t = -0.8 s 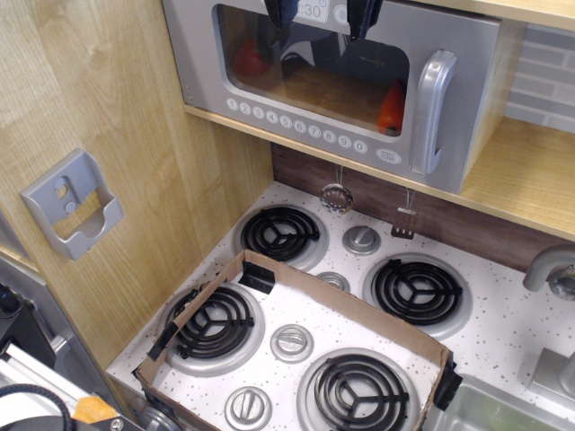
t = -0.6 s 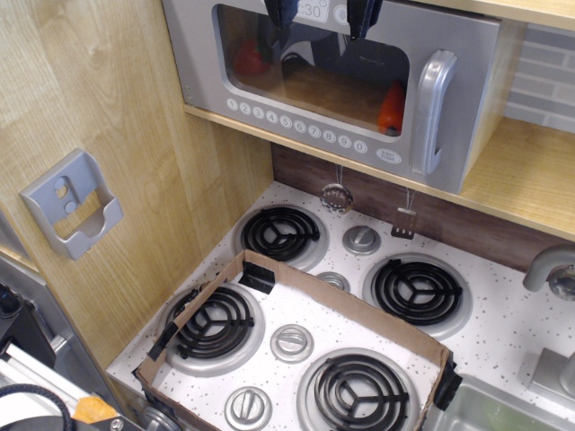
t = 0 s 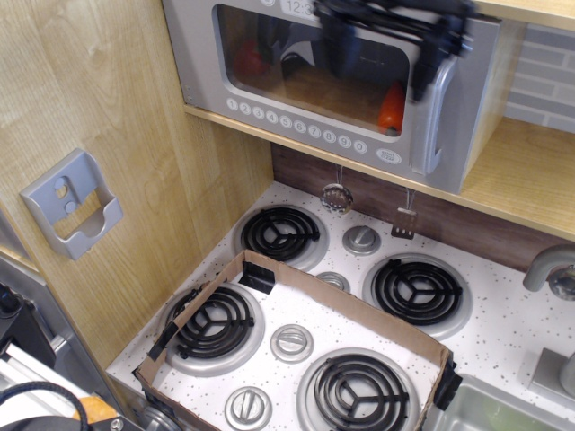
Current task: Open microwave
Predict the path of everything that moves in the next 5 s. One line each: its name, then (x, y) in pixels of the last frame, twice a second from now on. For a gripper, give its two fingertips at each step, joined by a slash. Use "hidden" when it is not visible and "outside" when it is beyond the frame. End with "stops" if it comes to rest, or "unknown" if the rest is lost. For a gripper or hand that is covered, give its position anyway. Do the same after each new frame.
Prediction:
gray microwave door: (322, 72) (322, 72) (322, 72) (322, 72) (322, 72) (318, 79) (315, 86) (316, 84) (317, 83) (317, 83) (304, 92)
black robot gripper: (339, 75)/(418, 99) (366, 74)/(443, 92) (378, 87)/(441, 101) (391, 100)/(439, 111) (404, 113)/(438, 120) (383, 128)/(424, 137) (356, 160)/(425, 172) (405, 197)/(498, 216) (494, 194)/(566, 227) (518, 156)/(571, 196) (480, 148)/(538, 187)

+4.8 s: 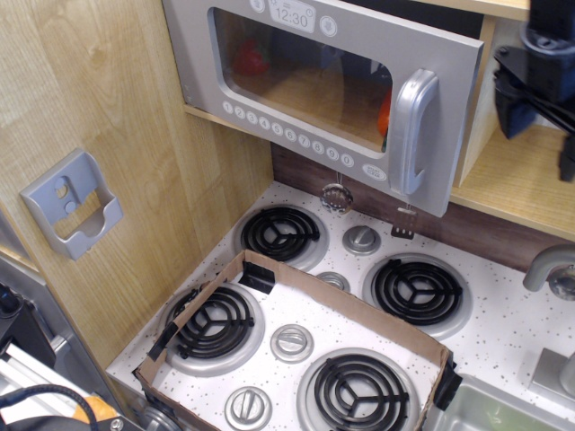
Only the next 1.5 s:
gray microwave door: (317, 83) (284, 106) (252, 130) (226, 149)
black robot gripper: (509, 138)/(566, 181) (435, 163)/(496, 197) (361, 187)/(425, 214) (302, 207)/(369, 228)

